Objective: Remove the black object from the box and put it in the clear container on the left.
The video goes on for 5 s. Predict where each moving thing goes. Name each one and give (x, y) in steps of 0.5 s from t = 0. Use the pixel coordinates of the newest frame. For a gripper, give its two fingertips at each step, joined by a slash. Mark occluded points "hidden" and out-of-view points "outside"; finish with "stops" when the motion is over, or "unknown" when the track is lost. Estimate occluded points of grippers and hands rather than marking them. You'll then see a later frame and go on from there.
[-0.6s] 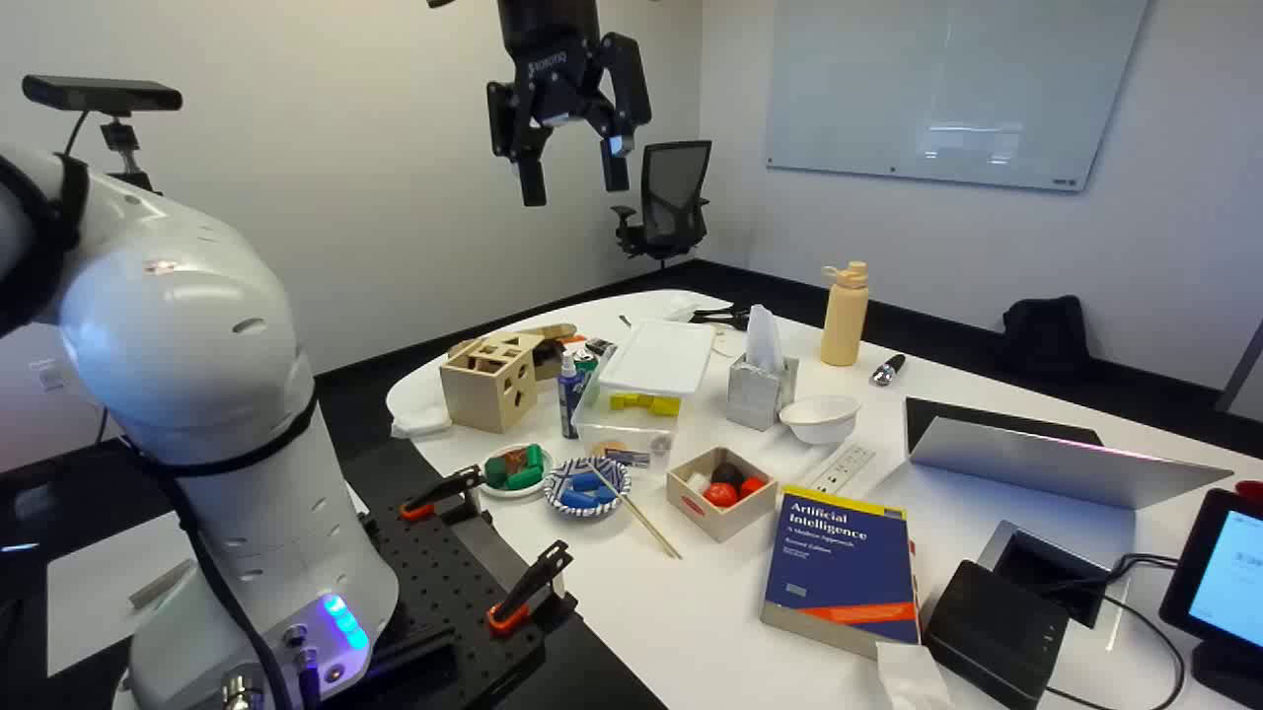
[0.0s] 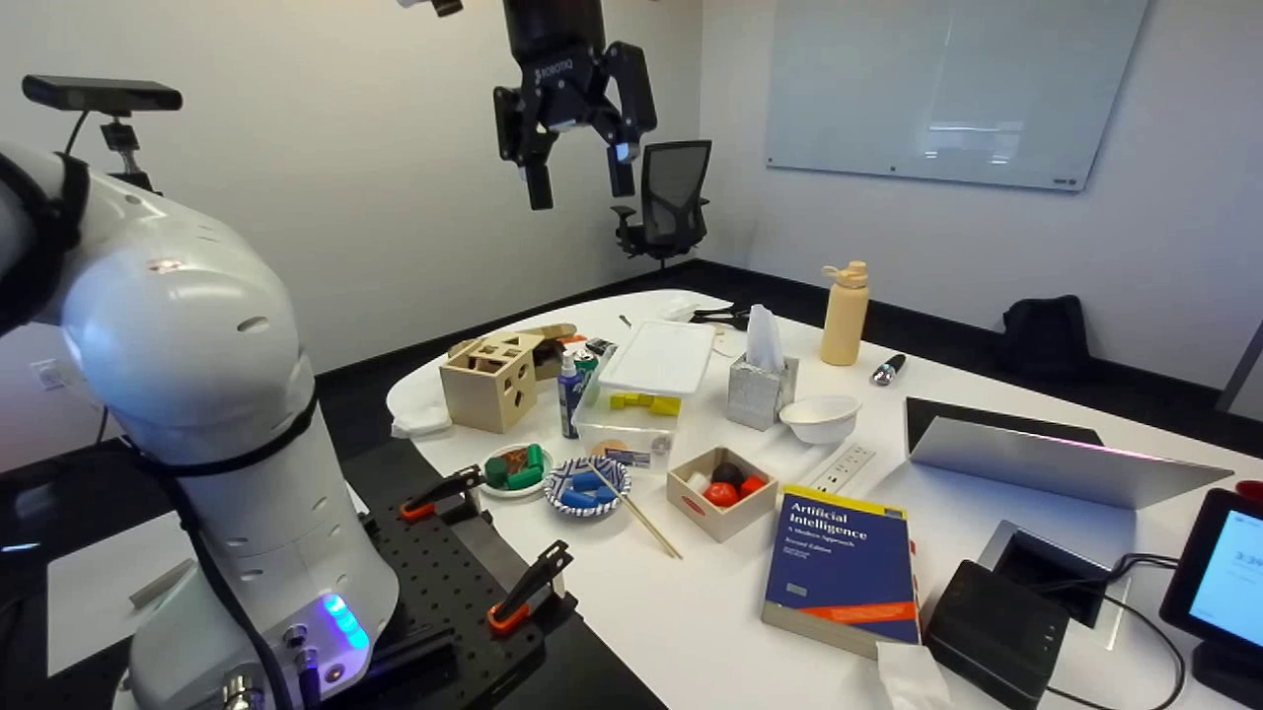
black ball: (726, 479) (726, 479) (726, 479) (726, 479) (726, 479) (726, 479) (727, 479) (731, 480) (735, 481) (736, 479) (731, 436)
gripper: (626, 197)/(549, 208) (664, 322)/(606, 314) (710, 385)/(661, 369) (752, 432)/(709, 412) (762, 460)/(722, 436) (750, 474)/(714, 448) (751, 485)/(716, 458) (753, 491)/(721, 467) (744, 480)/(732, 471) (743, 476)/(735, 470) (741, 436)/(733, 430)

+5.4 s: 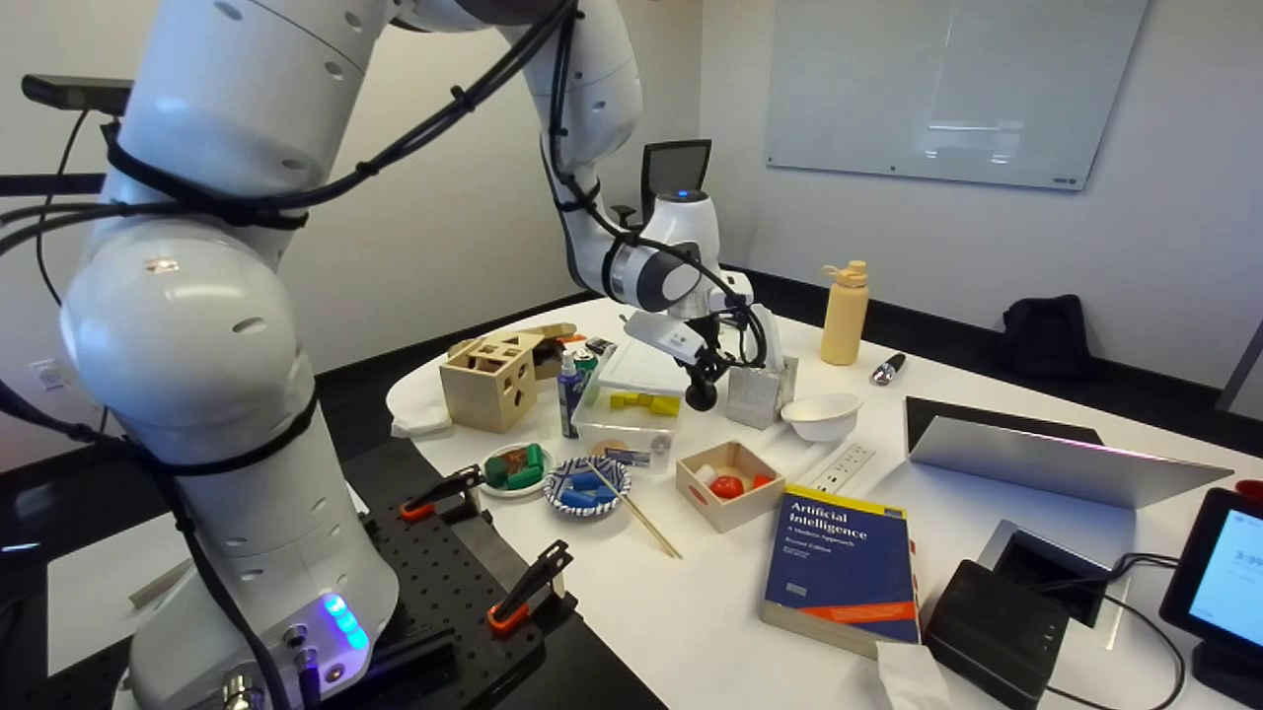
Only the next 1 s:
black ball: (701, 396) (649, 387) hidden
gripper: (708, 392)/(699, 388) (658, 383)/(645, 378) (674, 384)/(640, 369)

